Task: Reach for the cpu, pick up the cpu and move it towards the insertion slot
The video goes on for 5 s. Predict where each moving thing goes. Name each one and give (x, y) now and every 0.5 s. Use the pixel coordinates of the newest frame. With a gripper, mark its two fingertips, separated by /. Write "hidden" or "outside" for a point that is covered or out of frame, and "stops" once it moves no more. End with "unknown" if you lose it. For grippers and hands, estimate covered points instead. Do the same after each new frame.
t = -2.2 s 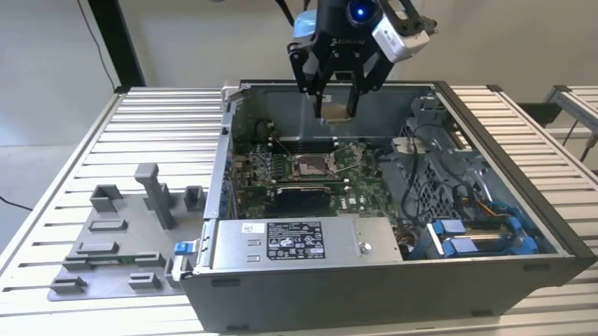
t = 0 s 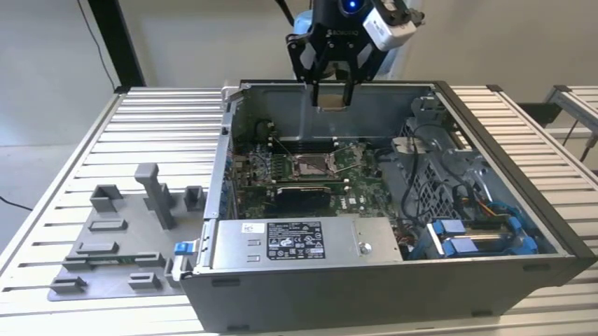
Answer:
square CPU chip: (331, 102) (331, 102) (331, 102) (330, 101) (330, 100) (329, 97) (328, 95) (327, 92) (326, 89) (326, 87) (325, 84)
gripper: (334, 103)/(334, 103) (334, 103)/(334, 103) (334, 103)/(334, 103) (334, 103)/(334, 103) (333, 102)/(333, 102) (332, 99)/(332, 99) (331, 96)/(331, 96) (331, 94)/(331, 94) (330, 90)/(330, 90) stops

